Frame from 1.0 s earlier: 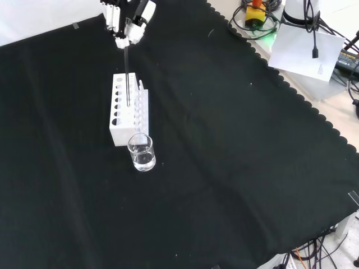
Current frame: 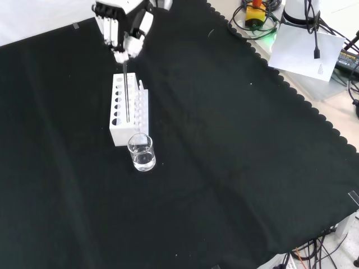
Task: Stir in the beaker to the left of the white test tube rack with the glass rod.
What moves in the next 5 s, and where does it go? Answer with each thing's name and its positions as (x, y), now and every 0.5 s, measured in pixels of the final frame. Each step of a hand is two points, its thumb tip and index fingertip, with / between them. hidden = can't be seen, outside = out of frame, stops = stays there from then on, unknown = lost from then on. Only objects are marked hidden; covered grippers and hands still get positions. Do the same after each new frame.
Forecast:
glass rod: (125, 79) (133, 97) (135, 110) (135, 121) (136, 132) (128, 123) (131, 117) (137, 129) (132, 129) (129, 129) (131, 134)
white robot hand: (131, 54)/(122, 60) (137, 74)/(129, 80) (138, 88)/(130, 95) (137, 100)/(130, 109) (137, 113)/(129, 121) (130, 106)/(122, 114) (132, 100)/(125, 108) (139, 110)/(131, 118) (134, 111)/(126, 120) (130, 112)/(122, 120) (133, 115)/(125, 124)

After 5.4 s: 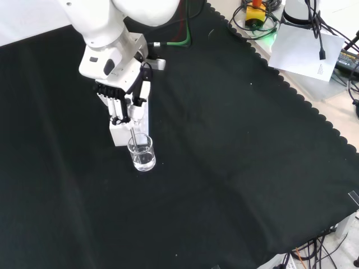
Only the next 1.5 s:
glass rod: (134, 137) (137, 129) (138, 128) (138, 133)
white robot hand: (135, 118)/(128, 127) (139, 111)/(131, 119) (141, 110)/(133, 118) (140, 114)/(133, 123)

